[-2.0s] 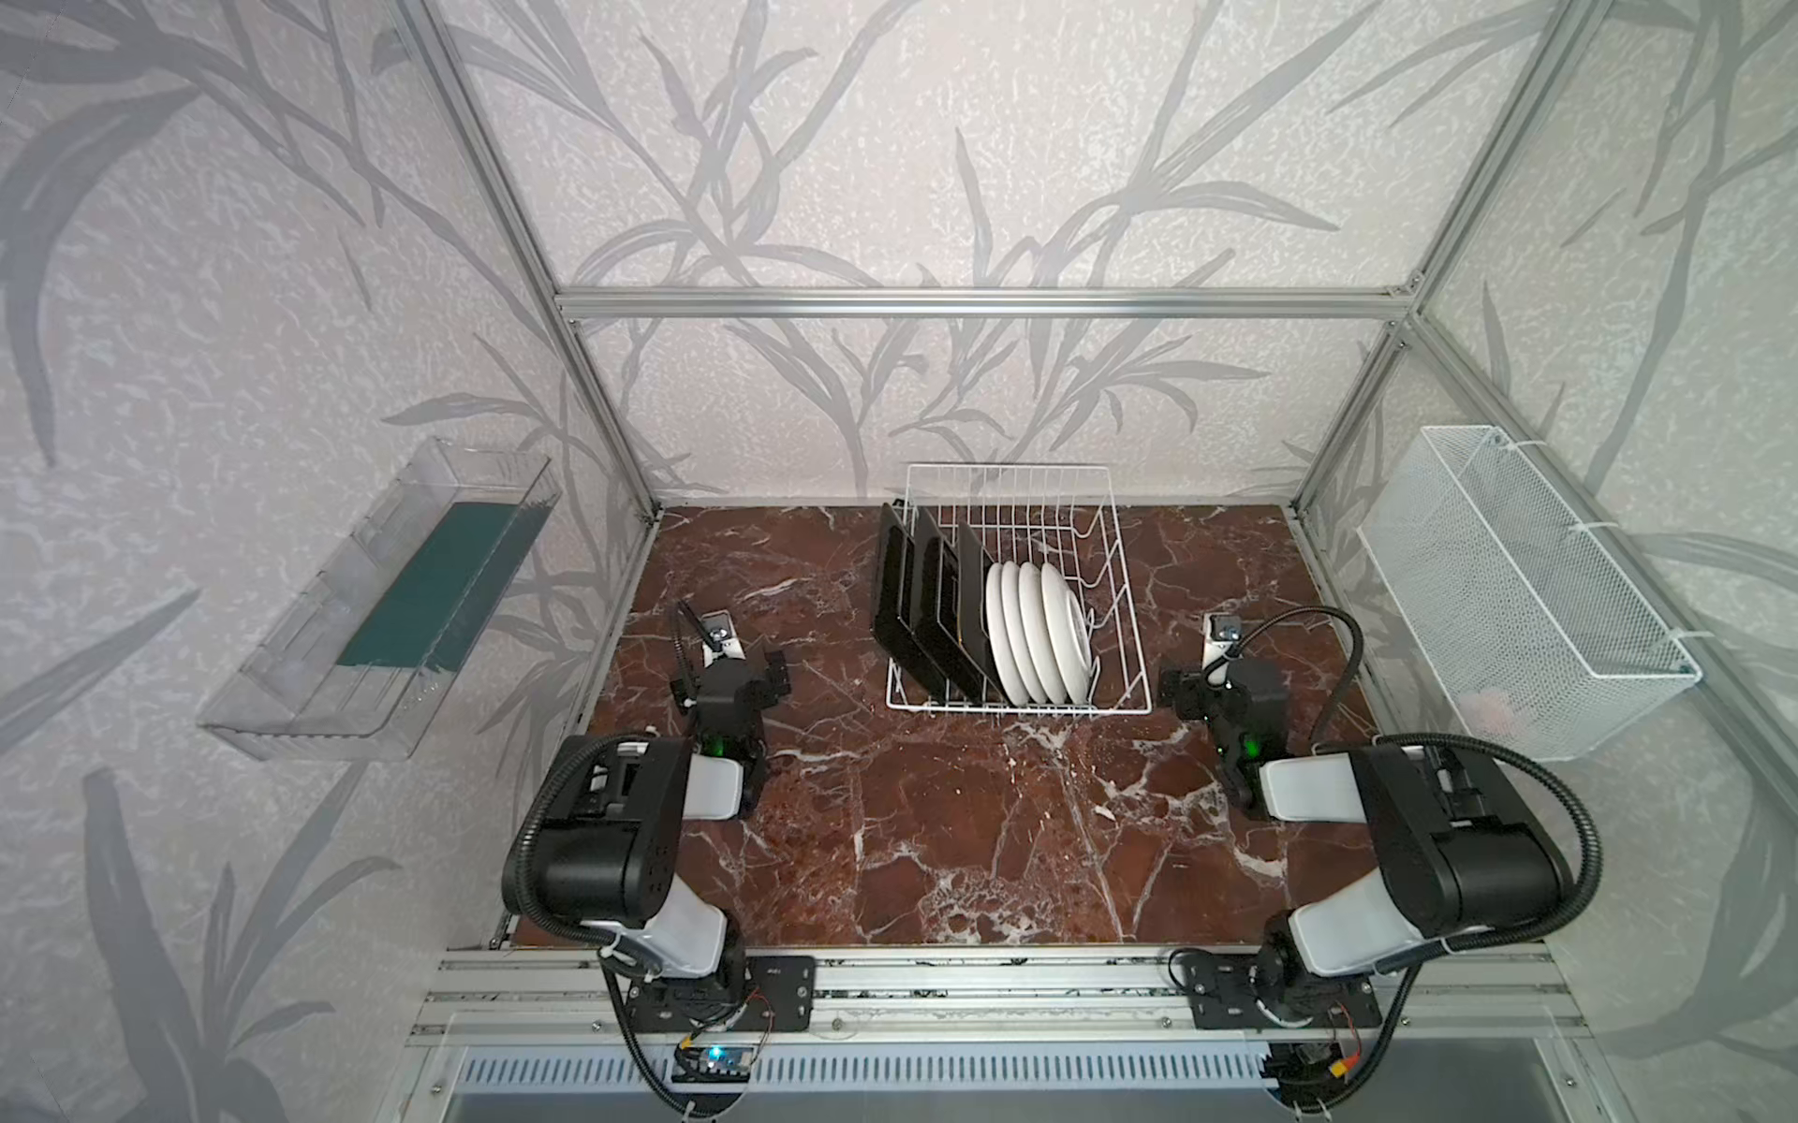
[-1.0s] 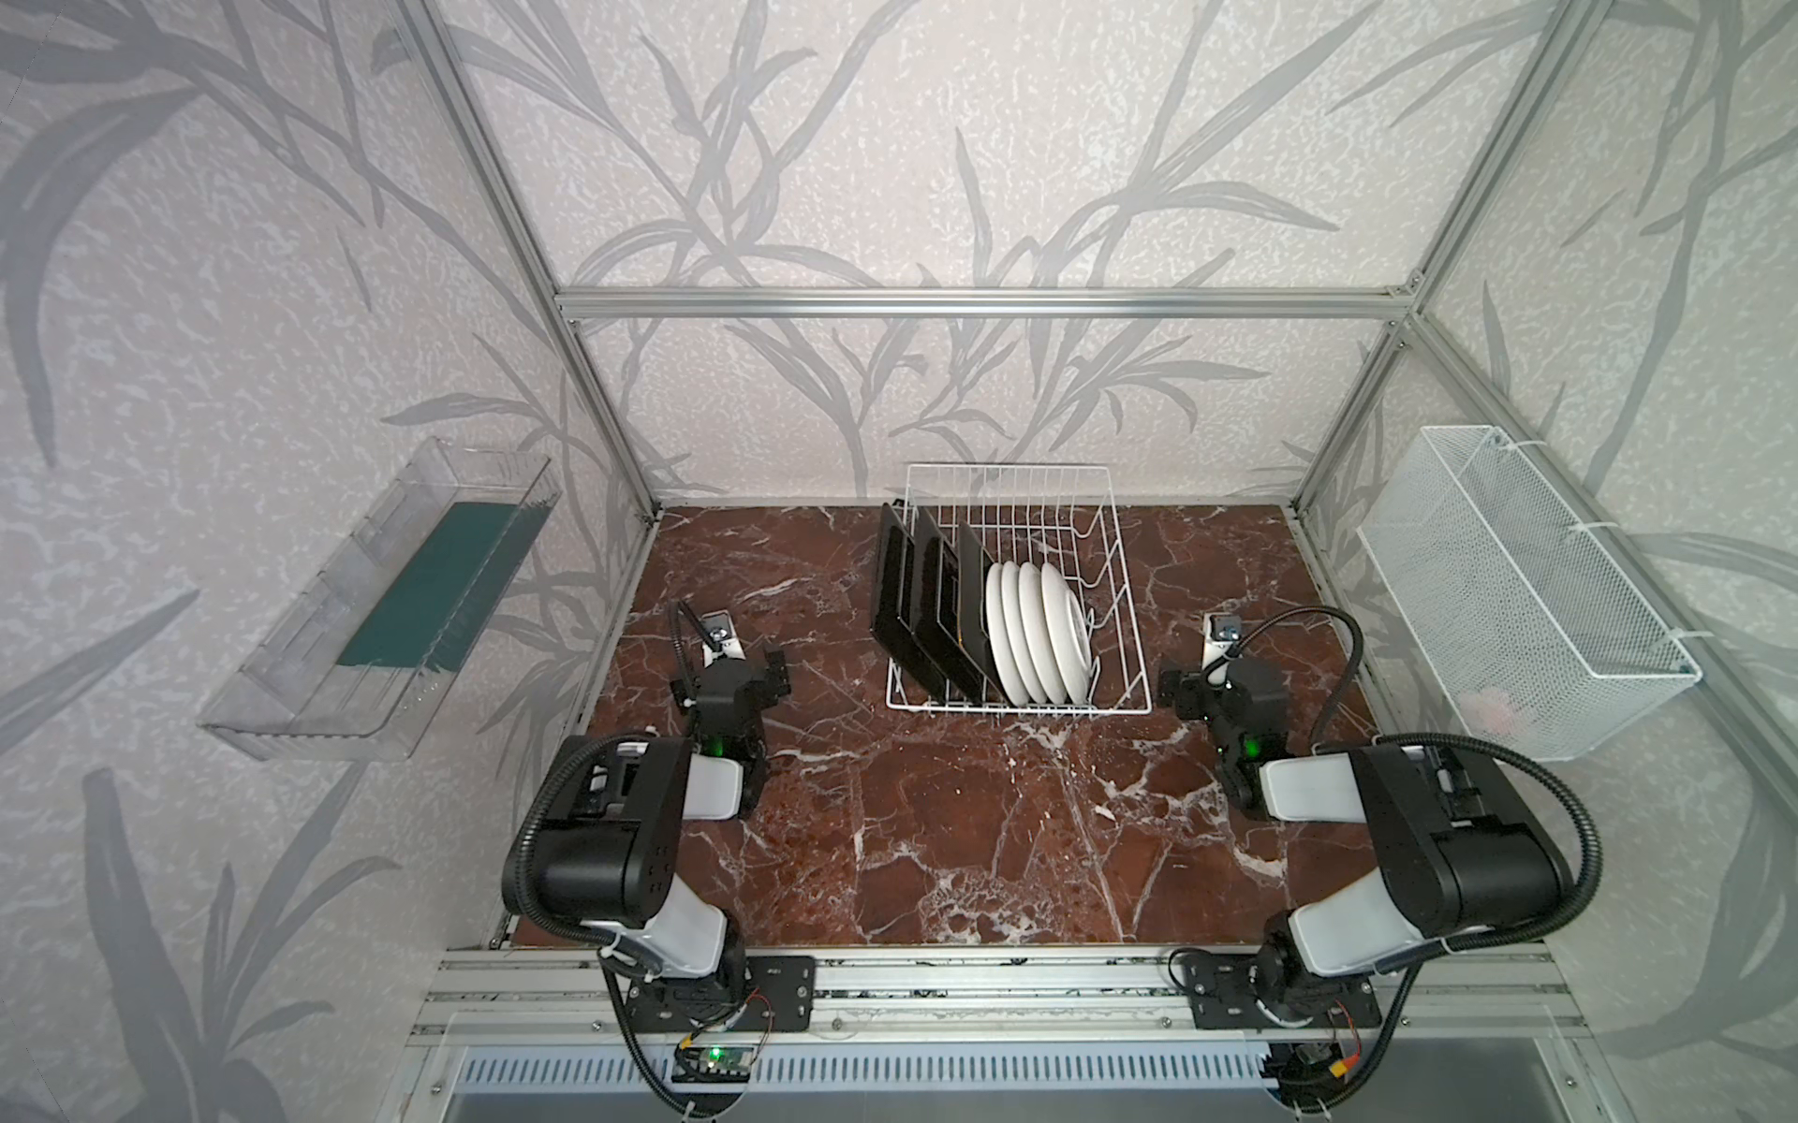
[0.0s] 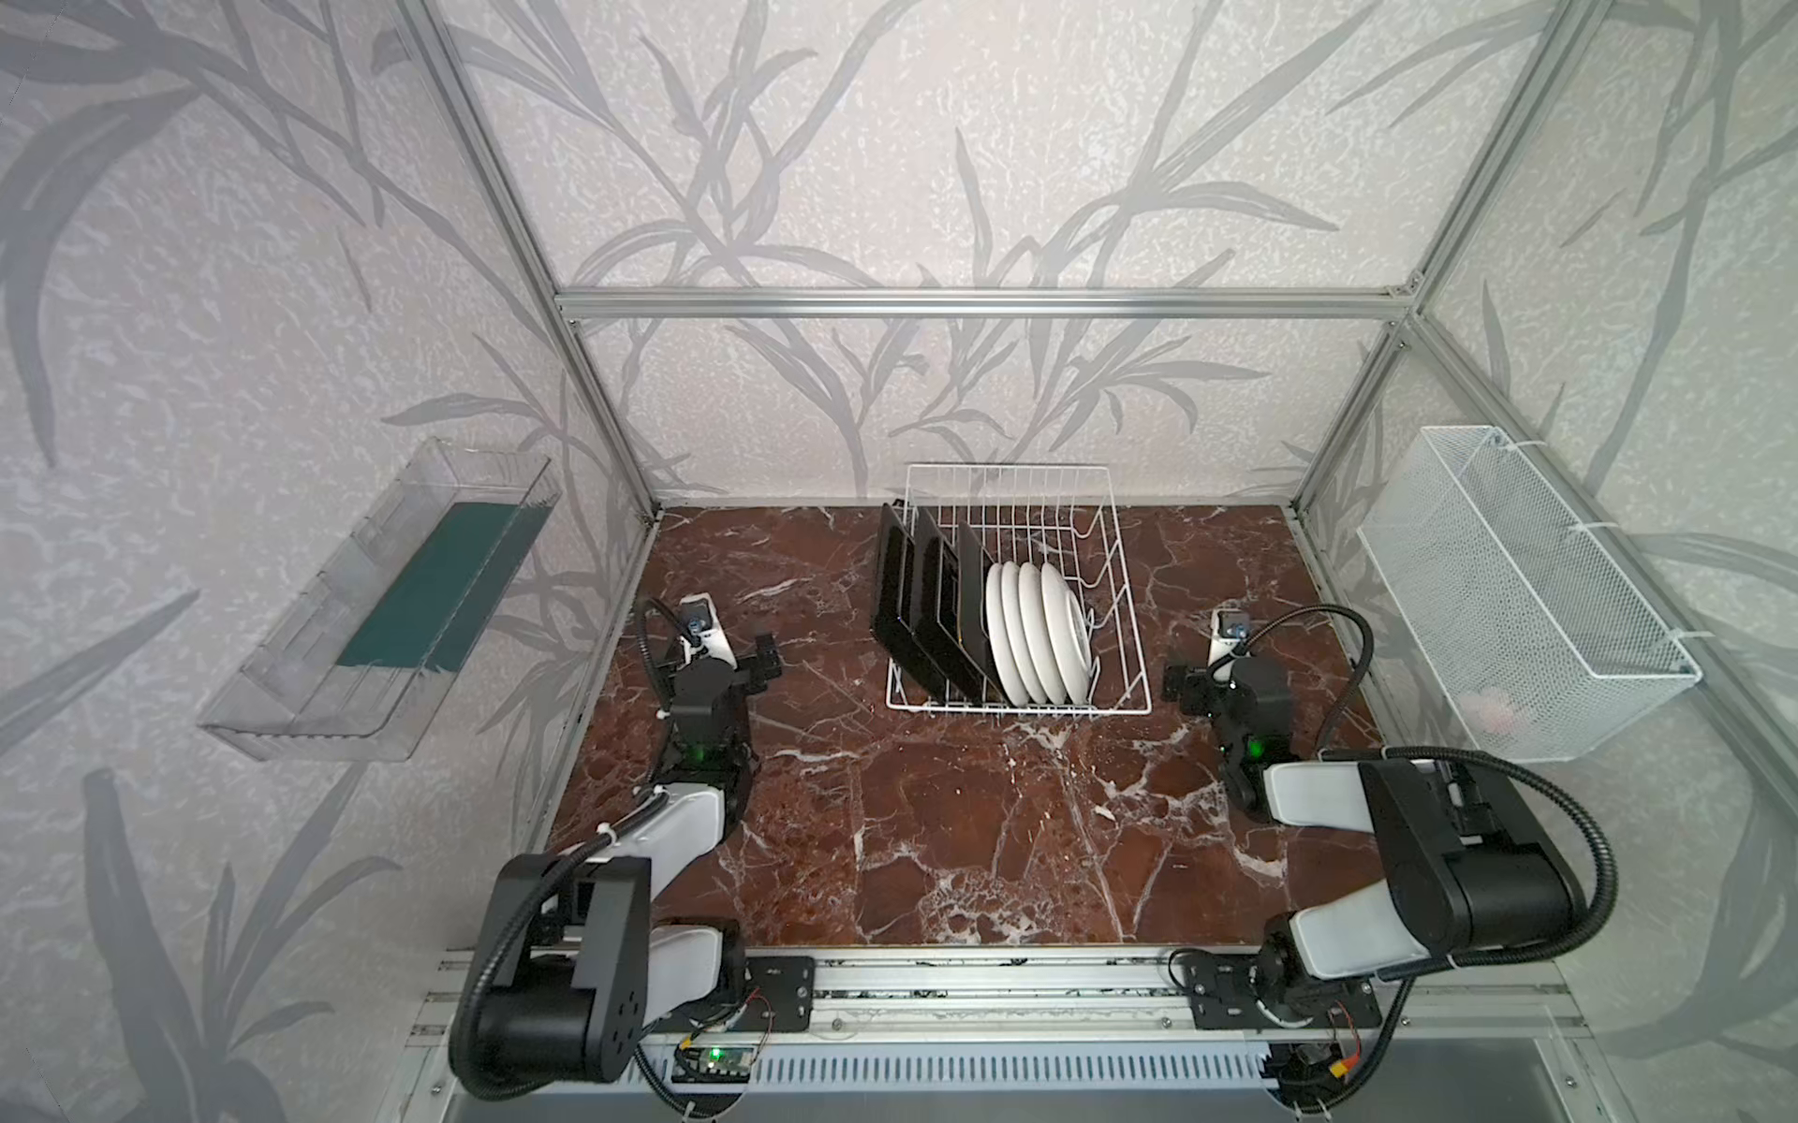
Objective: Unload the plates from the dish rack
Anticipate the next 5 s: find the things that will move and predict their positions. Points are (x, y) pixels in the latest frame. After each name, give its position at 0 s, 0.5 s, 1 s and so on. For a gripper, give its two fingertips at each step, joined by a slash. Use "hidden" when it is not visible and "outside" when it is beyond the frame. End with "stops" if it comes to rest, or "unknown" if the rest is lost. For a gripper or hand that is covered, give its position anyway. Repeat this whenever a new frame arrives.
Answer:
robot's left gripper: (674, 638)/(748, 620) (693, 601)/(770, 591) (711, 594)/(785, 589) (718, 597)/(792, 594) (736, 562)/(807, 560) (811, 559)/(873, 559) (846, 591)/(895, 590) (864, 584)/(903, 583) (881, 582)/(908, 580) (885, 589)/(910, 587) (901, 587)/(912, 584)
robot's right gripper: (1173, 650)/(1244, 651) (1173, 655)/(1243, 656) (1172, 654)/(1243, 654) (1178, 627)/(1252, 629) (1187, 596)/(1264, 596) (1151, 580)/(1221, 561) (1134, 594)/(1196, 571) stops

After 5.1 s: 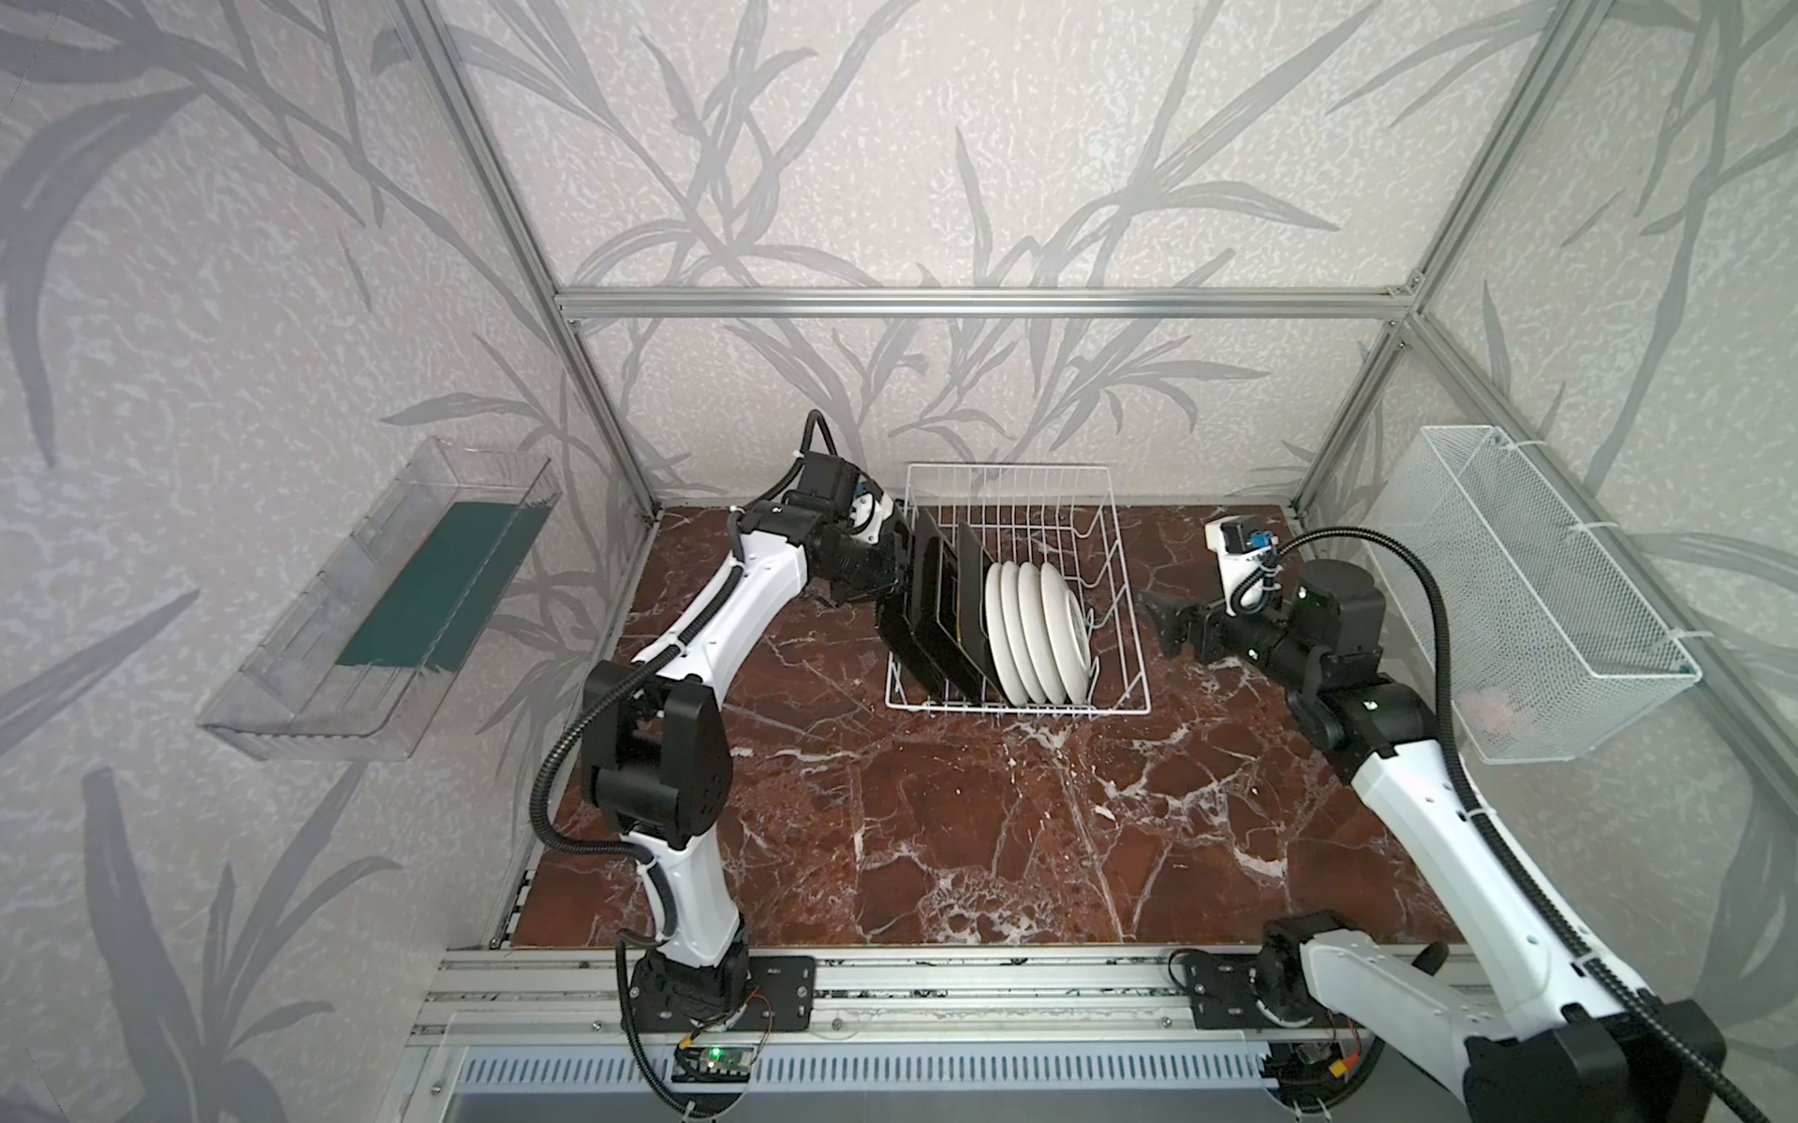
square floral plate: (910, 604) (907, 604) (907, 604) (899, 596) (898, 593) (902, 595) (879, 561) (868, 525) (874, 483) (926, 514) (948, 511)
robot's left gripper: (904, 587)/(915, 584) (905, 588)/(913, 585) (901, 589)/(909, 586) (891, 577)/(899, 574) (896, 577)/(904, 573) (899, 585)/(907, 582) (878, 555)/(887, 553) (865, 523)/(875, 521) (873, 495)/(883, 499) (917, 557)/(923, 566) (935, 545)/(938, 554)
robot's right gripper: (1142, 595)/(1208, 570) (1143, 594)/(1210, 571) (1143, 594)/(1210, 572) (1137, 595)/(1203, 576) (1136, 592)/(1202, 572) (1137, 594)/(1203, 572) (1138, 594)/(1204, 572) (1131, 594)/(1195, 574) (1115, 566)/(1168, 560) (1100, 510)/(1138, 529) (1078, 497)/(1104, 527)

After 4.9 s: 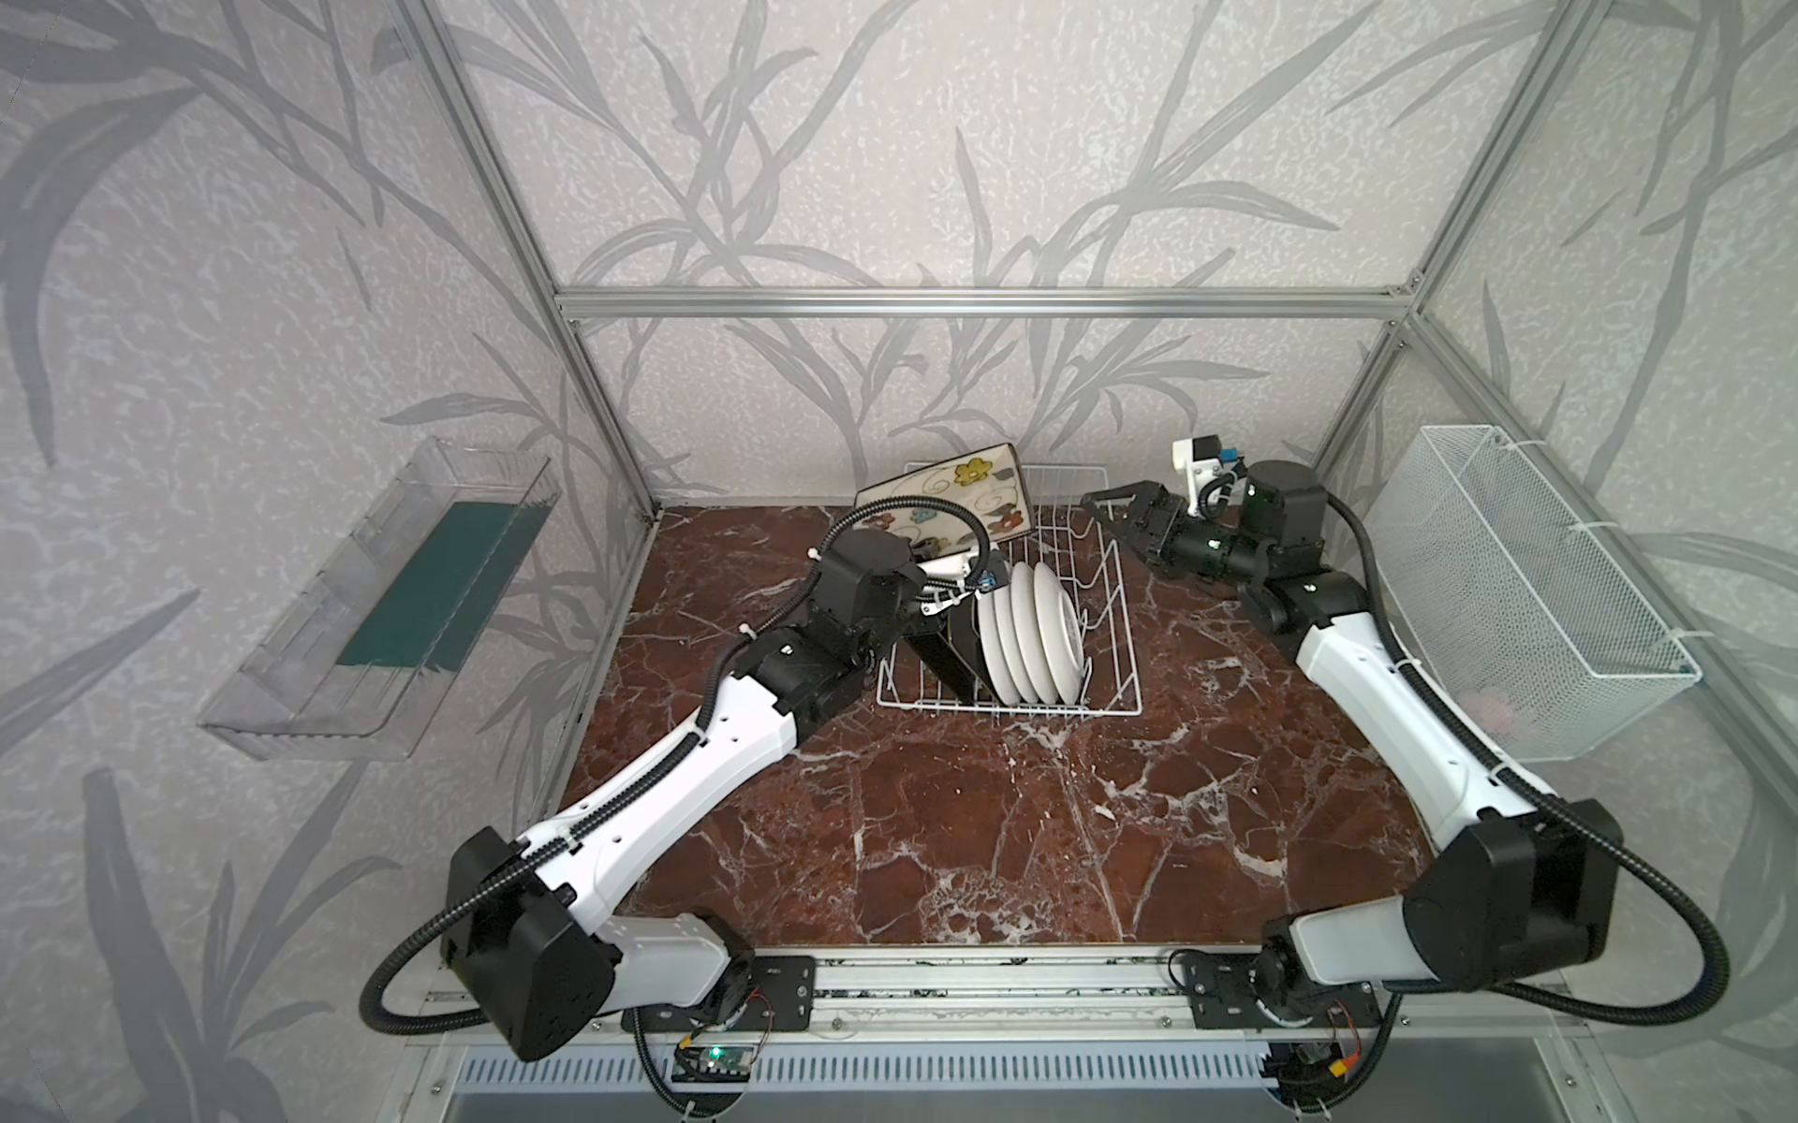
square floral plate: (944, 505) (964, 533) (964, 529) (964, 525) (975, 533) (1000, 497) (1042, 497) (1031, 500) (1008, 501) (986, 503) (989, 497)
robot's left gripper: (932, 542)/(936, 552) (953, 567)/(954, 576) (958, 556)/(959, 565) (957, 561)/(958, 569) (956, 548)/(963, 578) (927, 491)/(968, 558) (805, 449)/(888, 495) (869, 502)/(918, 501) (912, 493)/(941, 477) (931, 493)/(950, 481) (935, 500)/(947, 490)
robot's right gripper: (1083, 500)/(1110, 530) (1039, 492)/(1064, 522) (1001, 521)/(1020, 542) (1009, 527)/(1015, 536) (1024, 533)/(1027, 541) (1050, 501)/(1051, 509) (1087, 503)/(1088, 511) (1080, 501)/(1082, 506) (1056, 492)/(1057, 495) (1036, 499)/(1036, 503) (1037, 496)/(1038, 500)

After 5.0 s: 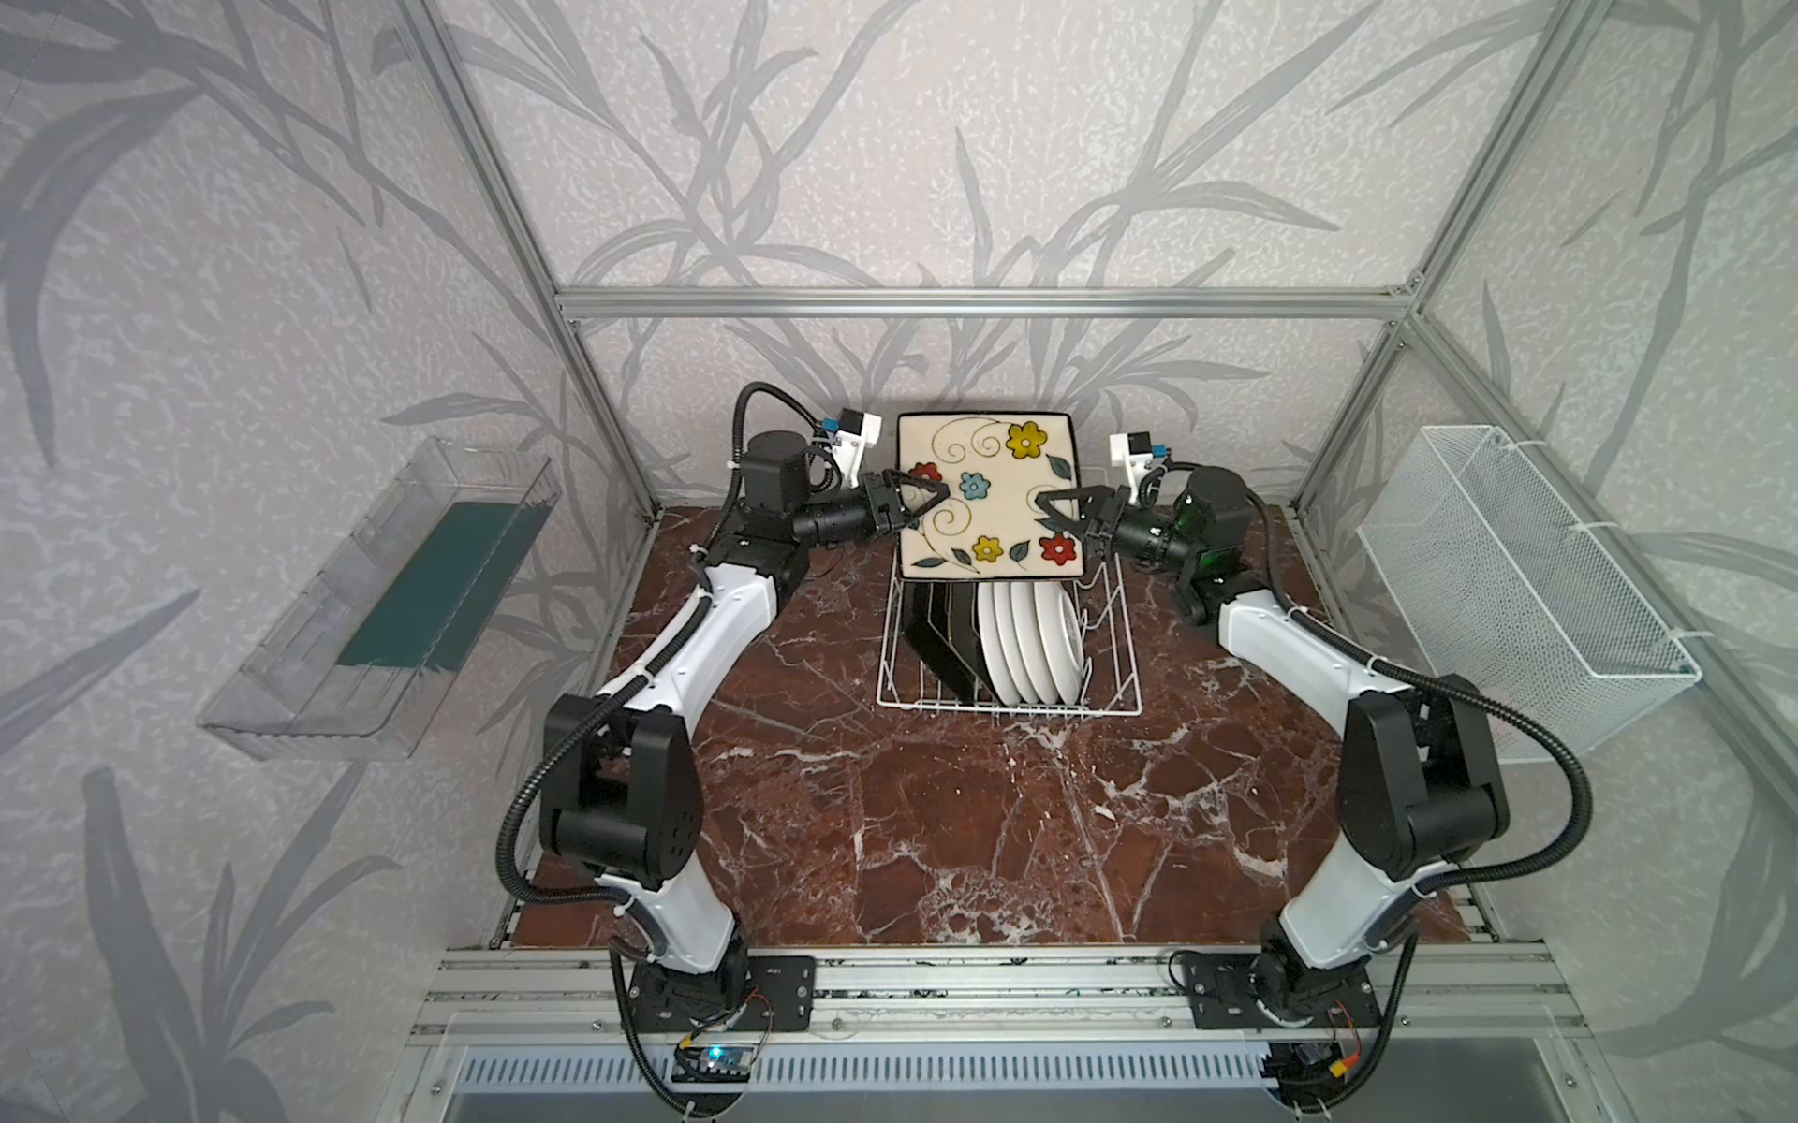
square floral plate: (989, 497) (986, 503) (983, 506) (980, 513) (980, 524) (931, 510) (849, 476) (790, 495) (776, 545) (786, 579) (799, 596)
robot's left gripper: (935, 500)/(947, 490) (938, 509)/(948, 501) (939, 515)/(943, 512) (937, 517)/(940, 514) (933, 529)/(937, 526) (911, 523)/(916, 519) (805, 478)/(812, 474) (750, 518)/(759, 516) (734, 547)/(744, 546) (756, 571)/(764, 570) (770, 585)/(778, 584)
robot's right gripper: (1037, 496)/(1038, 500) (1033, 502)/(1034, 506) (1030, 505)/(1031, 509) (1027, 508)/(1028, 514) (1023, 508)/(1032, 524) (1045, 512)/(1078, 514) (1058, 552)/(1097, 535) (1048, 580)/(1088, 549) (1046, 588)/(1087, 556) (1045, 592)/(1086, 561) (1040, 601)/(1082, 570)

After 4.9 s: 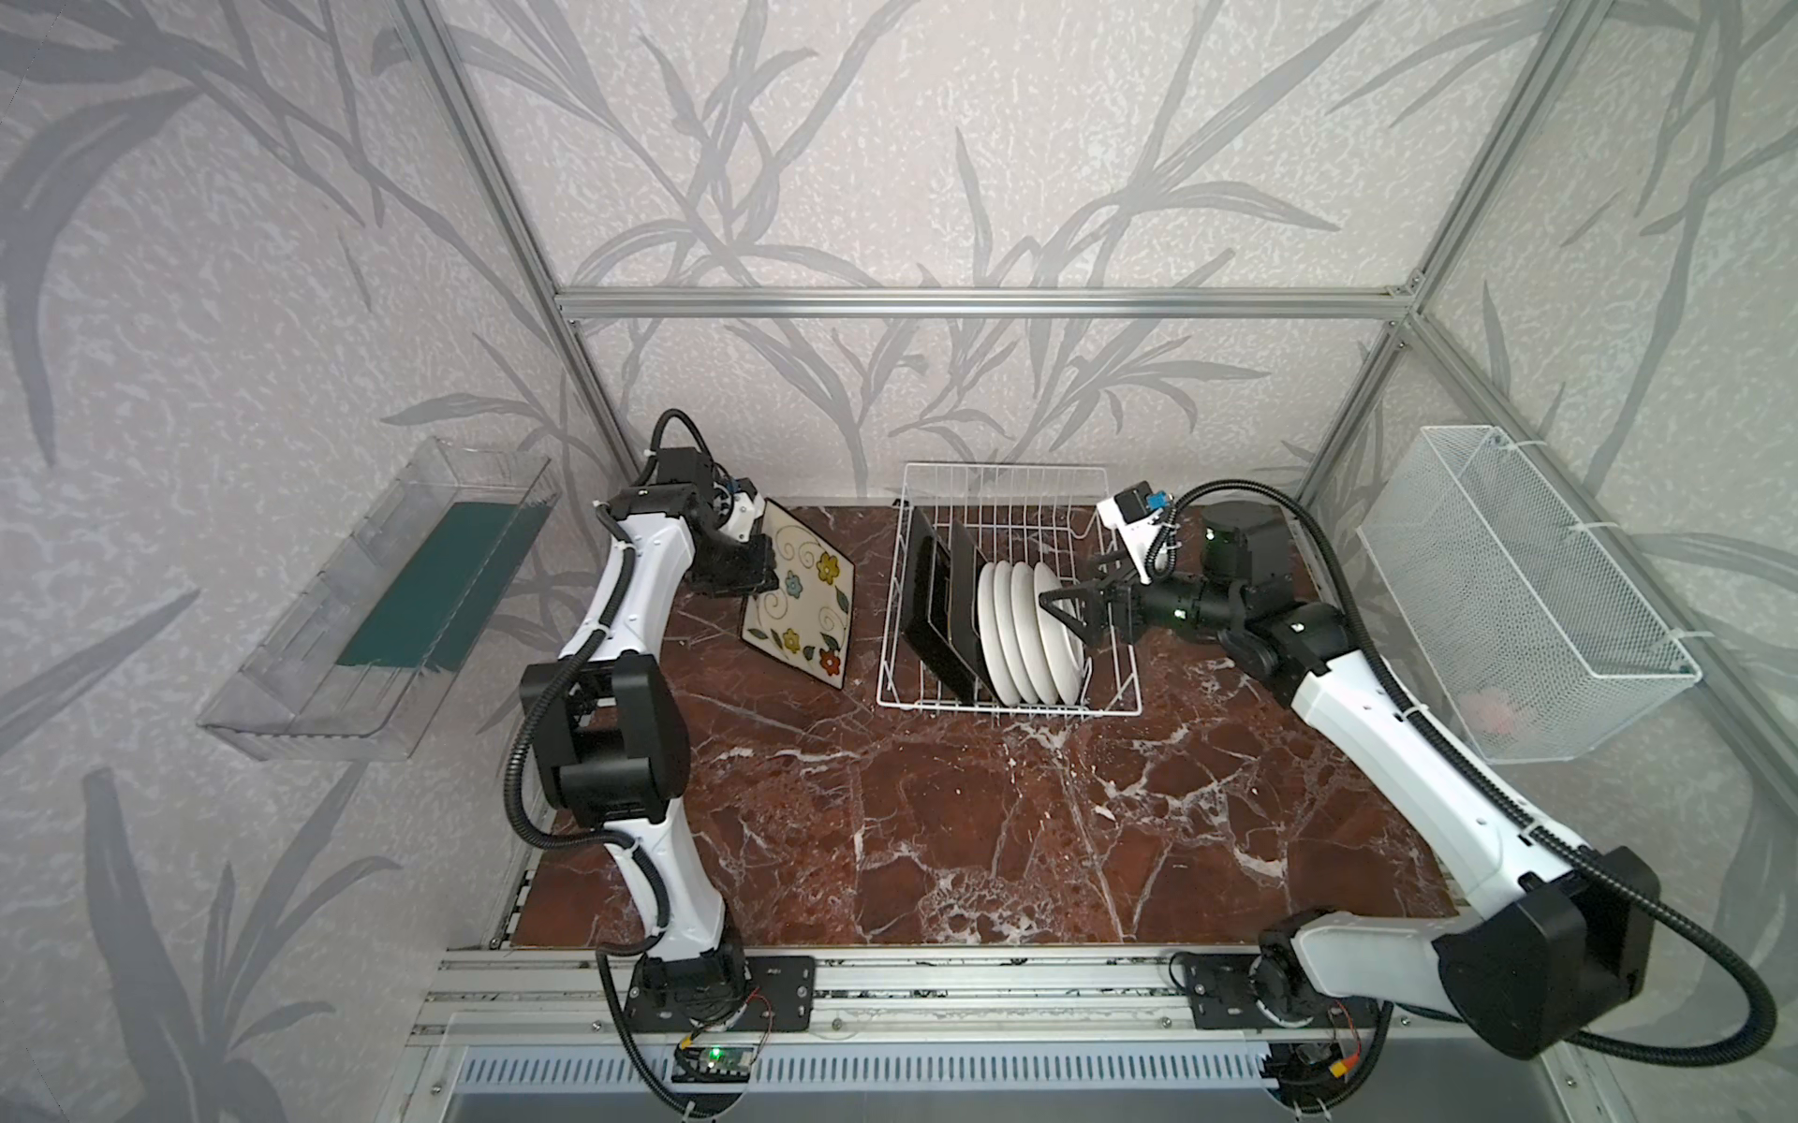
robot's left gripper: (768, 584)/(776, 583) (777, 590)/(784, 588) (774, 591)/(781, 589) (767, 596)/(777, 593) (755, 613)/(771, 607) (751, 622)/(769, 614) (747, 633)/(772, 623) (724, 619)/(772, 608) (734, 557)/(789, 554) (785, 521)/(840, 518) (846, 576)/(895, 573)

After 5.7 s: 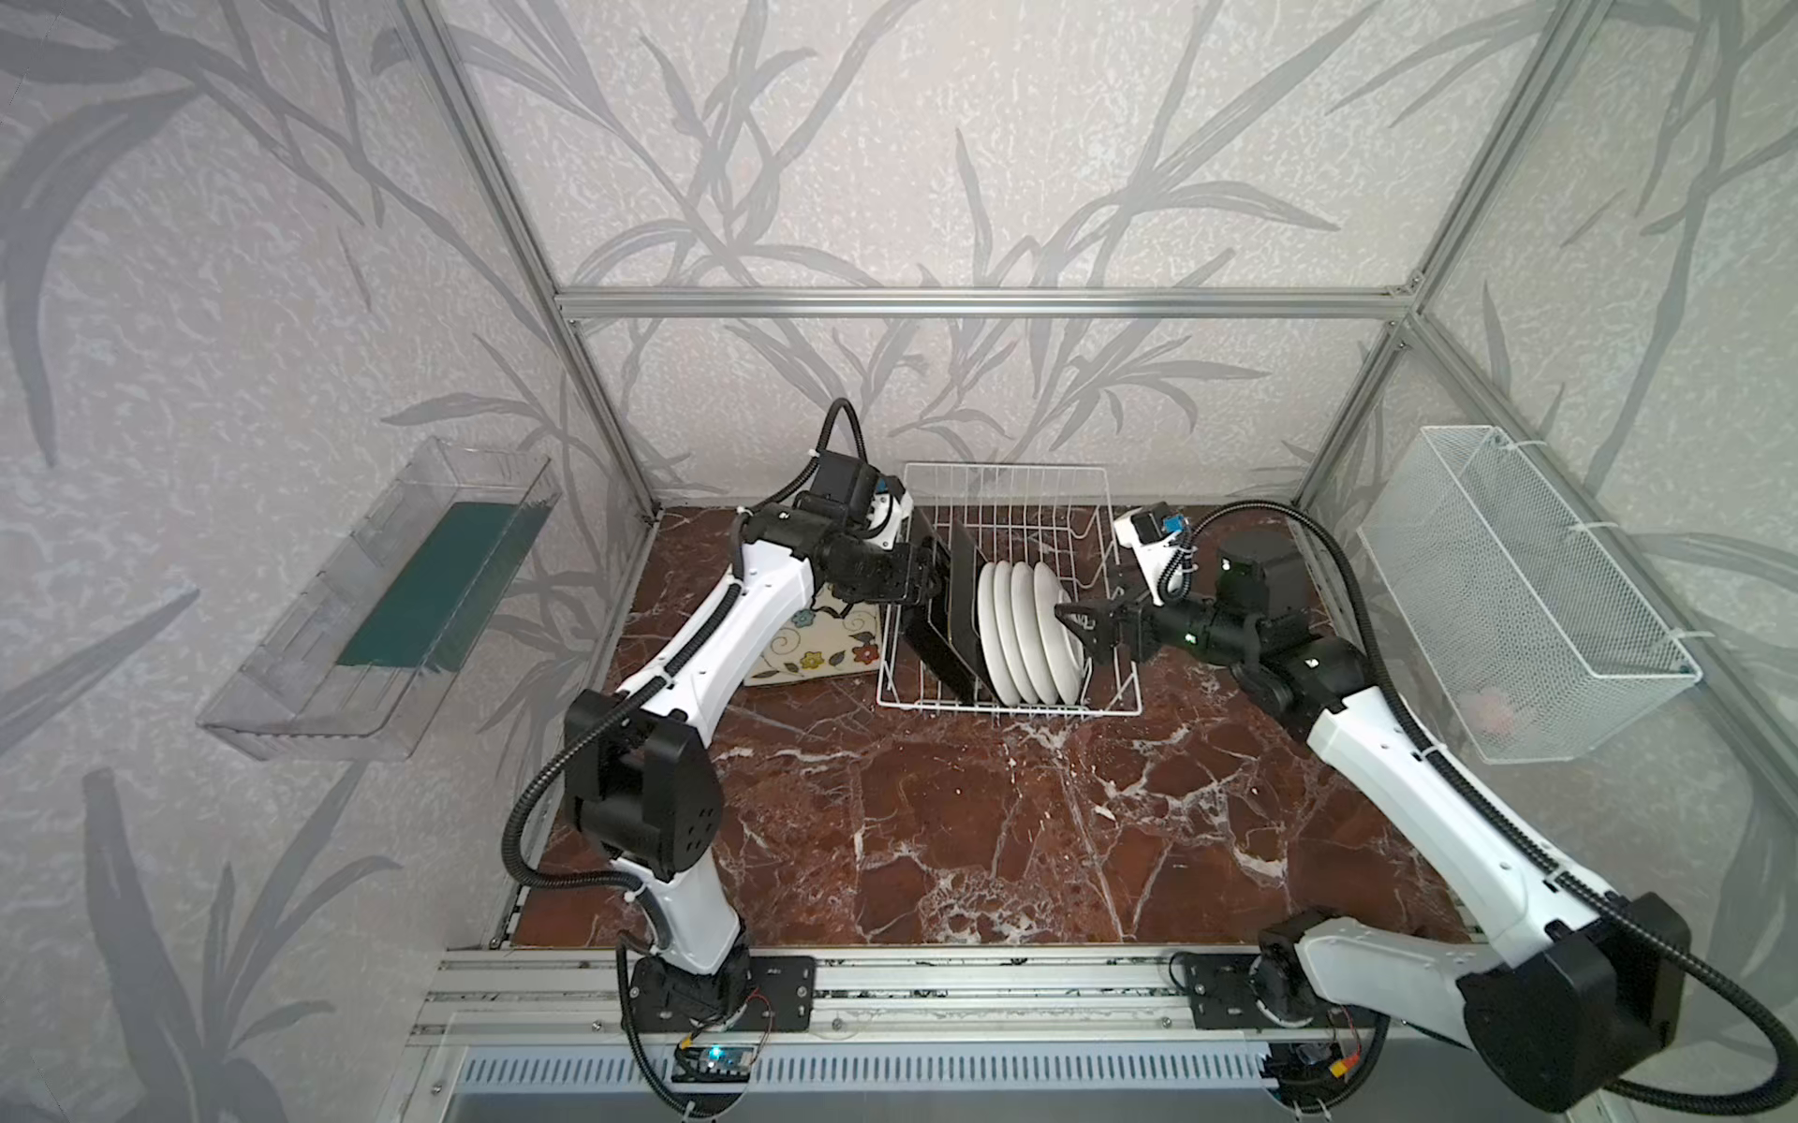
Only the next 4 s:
robot's left gripper: (892, 587)/(937, 586) (905, 591)/(937, 591) (921, 593)/(942, 591) (939, 589)/(949, 587) (943, 587)/(950, 584) (953, 586)/(960, 584) (956, 593)/(962, 591) stops

